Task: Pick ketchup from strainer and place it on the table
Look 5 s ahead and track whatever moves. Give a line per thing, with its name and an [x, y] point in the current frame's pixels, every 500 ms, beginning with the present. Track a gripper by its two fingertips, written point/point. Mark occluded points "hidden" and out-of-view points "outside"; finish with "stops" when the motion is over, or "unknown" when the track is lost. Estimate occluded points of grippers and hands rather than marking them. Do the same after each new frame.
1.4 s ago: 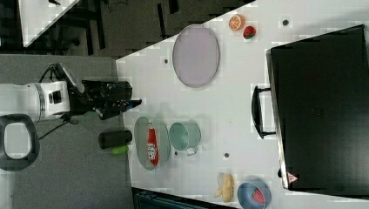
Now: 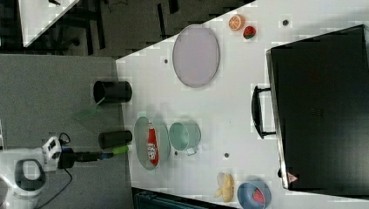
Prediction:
red ketchup bottle: [152, 145] [152, 145] [152, 145] [152, 145] [141, 142] [129, 139] [117, 136] [149, 127] [186, 118] [210, 119] [217, 117]
black robot gripper: [113, 155]/[105, 155] [135, 152]/[127, 152] [150, 151]/[141, 151] [157, 151]/[148, 151] [146, 148]/[136, 148] [134, 145]/[124, 145] [123, 142]/[112, 142] [155, 134]/[144, 134] [192, 126]/[180, 125] [215, 127]/[204, 126] [206, 123]/[193, 117]

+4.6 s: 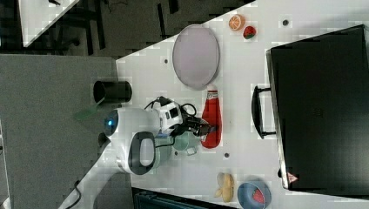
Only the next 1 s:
red ketchup bottle: [212, 120] [218, 116] [224, 113]
black robot gripper: [217, 128]/[205, 127] [205, 122]/[191, 116] [193, 116]/[177, 105]

